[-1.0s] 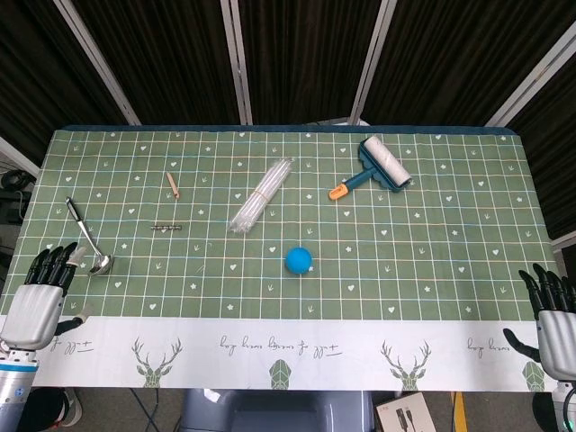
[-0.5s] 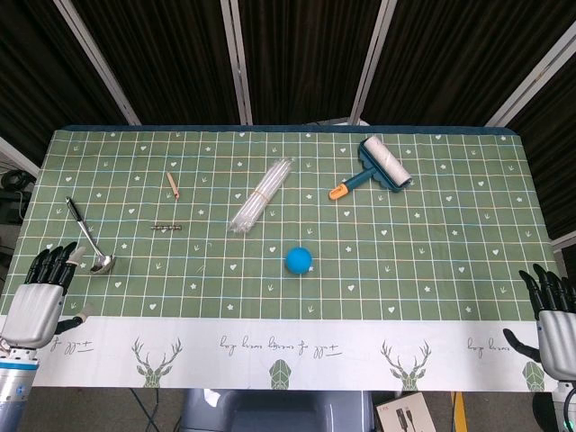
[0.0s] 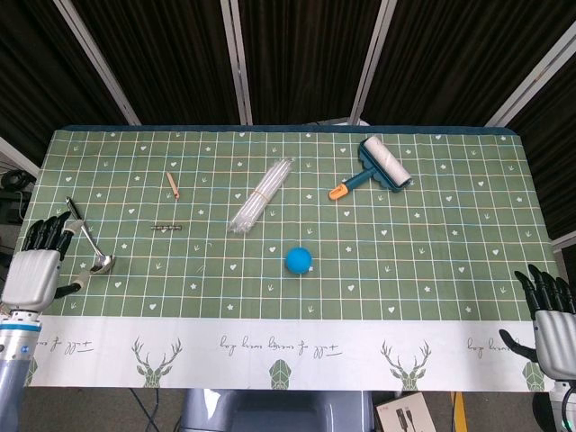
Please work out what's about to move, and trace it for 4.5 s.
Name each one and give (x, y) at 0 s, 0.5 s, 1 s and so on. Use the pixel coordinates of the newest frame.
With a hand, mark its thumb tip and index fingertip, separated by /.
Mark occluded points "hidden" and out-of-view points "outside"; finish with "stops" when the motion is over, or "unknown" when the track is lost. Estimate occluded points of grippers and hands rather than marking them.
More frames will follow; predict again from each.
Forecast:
small metal drill bit: (167, 228) (167, 228) (167, 228) (167, 228) (167, 228) (167, 228) (168, 225) (158, 210) (170, 211) (180, 225)
left robot hand: (87, 274)/(81, 221) (97, 235)/(92, 210) (124, 240)/(123, 213) (140, 236)/(140, 217) (148, 231)/(149, 219) (153, 230)/(154, 222) (156, 229)/(157, 222) (152, 212)/(155, 204) (164, 214)/(168, 206) (175, 229)/(180, 220)

